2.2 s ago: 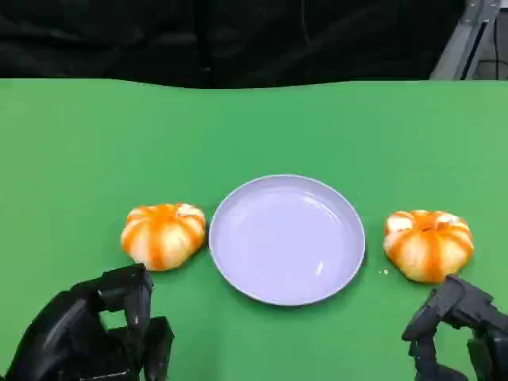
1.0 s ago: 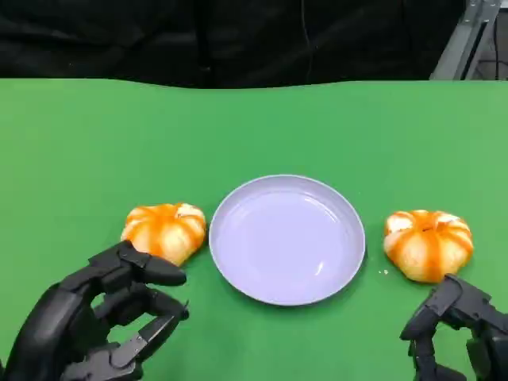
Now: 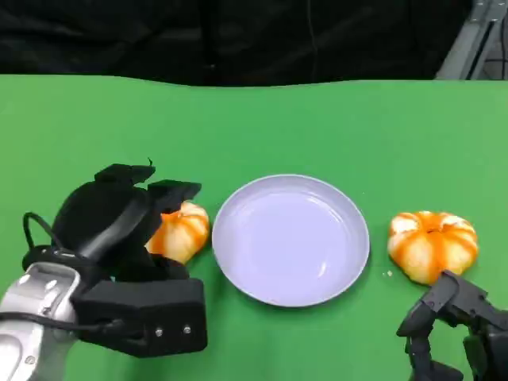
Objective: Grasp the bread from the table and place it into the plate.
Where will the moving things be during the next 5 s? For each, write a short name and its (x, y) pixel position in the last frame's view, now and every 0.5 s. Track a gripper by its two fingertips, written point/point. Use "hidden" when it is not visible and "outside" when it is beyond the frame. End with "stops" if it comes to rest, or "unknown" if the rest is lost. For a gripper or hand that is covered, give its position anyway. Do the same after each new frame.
orange striped bread roll: (164, 236) (164, 236) (164, 236) (164, 235) (165, 234) (166, 234) (194, 213) (253, 172) (271, 182) (274, 193) (278, 205)
lavender plate: (287, 240) (287, 240) (287, 240) (287, 240) (287, 240) (287, 240) (293, 237) (306, 231) stops
left gripper: (187, 274)/(198, 188) (176, 274)/(187, 204) (170, 277)/(179, 212) (169, 274)/(178, 214) (169, 270)/(177, 220) (170, 268)/(175, 225) (198, 248)/(203, 203) (259, 212)/(262, 162) (273, 222)/(281, 172) (272, 231)/(284, 186) (272, 240)/(288, 199)

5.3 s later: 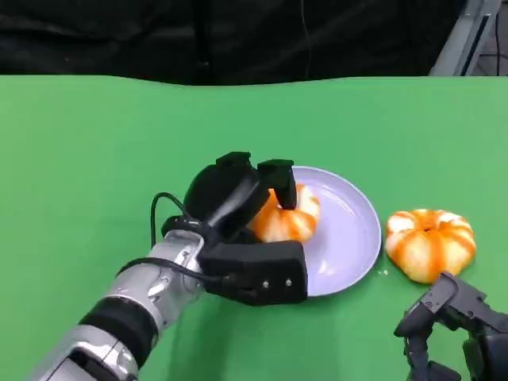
orange striped bread roll: (280, 211) (279, 216) (279, 217) (280, 217) (284, 221) (289, 229) stops
left gripper: (271, 245)/(290, 206) (270, 249)/(288, 213) (270, 249)/(288, 214) (271, 249)/(290, 214) (275, 250)/(296, 215) (278, 254)/(308, 197) (277, 252)/(314, 155) (282, 232)/(310, 154) (286, 213)/(306, 153) (262, 231)/(269, 187) (195, 303)/(184, 273)

